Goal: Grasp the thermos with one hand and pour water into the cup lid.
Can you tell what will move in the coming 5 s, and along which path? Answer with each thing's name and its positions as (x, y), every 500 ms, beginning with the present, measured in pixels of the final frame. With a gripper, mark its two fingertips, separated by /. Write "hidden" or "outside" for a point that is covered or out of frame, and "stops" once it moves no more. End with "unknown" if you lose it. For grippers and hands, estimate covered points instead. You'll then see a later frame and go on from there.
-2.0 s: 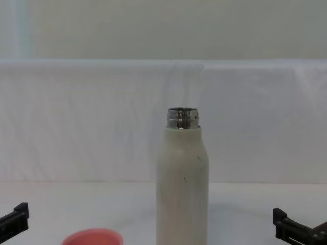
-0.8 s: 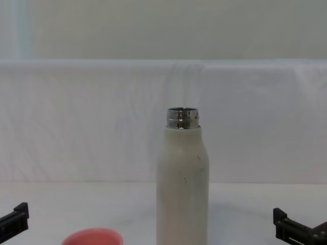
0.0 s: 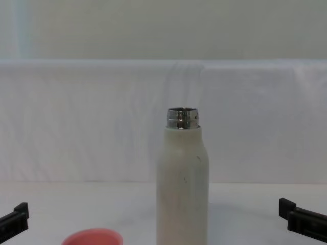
right gripper: (284, 207)/(326, 189) (267, 218)/(309, 198) (247, 219)/(287, 199) (227, 222)/(267, 200) (208, 214)/(247, 195) (191, 205)/(230, 189) (180, 200)/(219, 185) (173, 198)/(211, 184) (166, 196)/(203, 182) (160, 195)/(197, 182) (161, 197)/(193, 184)

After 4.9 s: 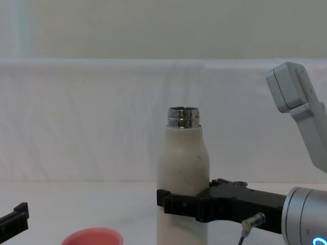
white thermos bottle: (183, 186) (185, 185) (182, 185) (182, 185) (188, 182) (200, 181) (200, 184) (192, 189) (186, 194) (183, 199) (184, 203)
right gripper: (160, 198)/(193, 184) (161, 195)/(193, 183) (156, 193)/(188, 181) (157, 193)/(188, 181) (162, 190)/(195, 178) (174, 191)/(208, 171) (175, 197)/(206, 168) (170, 207)/(195, 168) (165, 215)/(185, 168) (166, 225)/(181, 172) (172, 234)/(182, 174)

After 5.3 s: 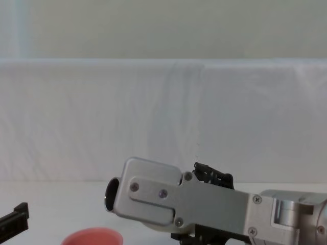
white thermos bottle: (185, 204) (184, 201) (184, 201) (184, 200) (183, 199) (182, 198) (182, 198) (183, 197) (183, 196) (183, 195) (183, 193)
right gripper: (173, 236)/(183, 174) (173, 234)/(182, 173) (173, 233)/(180, 171) (174, 233)/(178, 170) (172, 231)/(175, 169) (172, 231)/(174, 168) (172, 230)/(173, 168) (173, 230)/(173, 168) (173, 229)/(172, 167) (174, 228)/(172, 166) (174, 227)/(172, 164)

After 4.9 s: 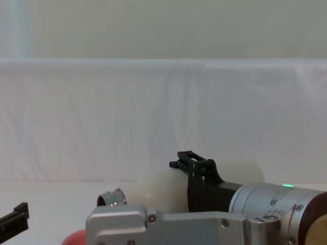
white thermos bottle: (183, 193) (183, 192) (183, 191) (183, 190) (182, 189) (182, 190) (182, 192) (196, 184) (210, 177) (223, 170) (235, 168)
right gripper: (174, 227)/(172, 164) (175, 226)/(171, 164) (175, 225)/(171, 162) (175, 224)/(171, 162) (175, 224)/(171, 161) (175, 224)/(171, 162) (174, 226)/(170, 163) (182, 213)/(187, 155) (191, 200)/(203, 146) (199, 188)/(220, 141) (208, 180)/(240, 148)

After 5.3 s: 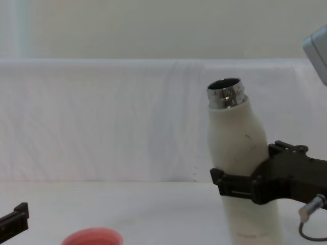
white thermos bottle: (242, 167) (222, 171) (209, 174) (207, 178) (207, 182) (206, 184) stops
right gripper: (214, 176)/(251, 153) (195, 176)/(230, 160) (182, 178)/(216, 166) (181, 184)/(214, 173) (180, 189)/(214, 178) (179, 194)/(212, 182) (178, 197)/(210, 184) (177, 197)/(211, 184) (179, 198)/(214, 185) (187, 203)/(227, 189) (199, 219)/(242, 204)

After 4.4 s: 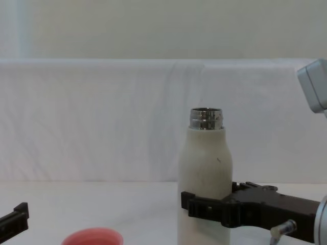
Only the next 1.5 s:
right gripper: (184, 200)/(224, 186) (196, 216)/(239, 201) (208, 232)/(255, 217) (218, 244)/(267, 229)

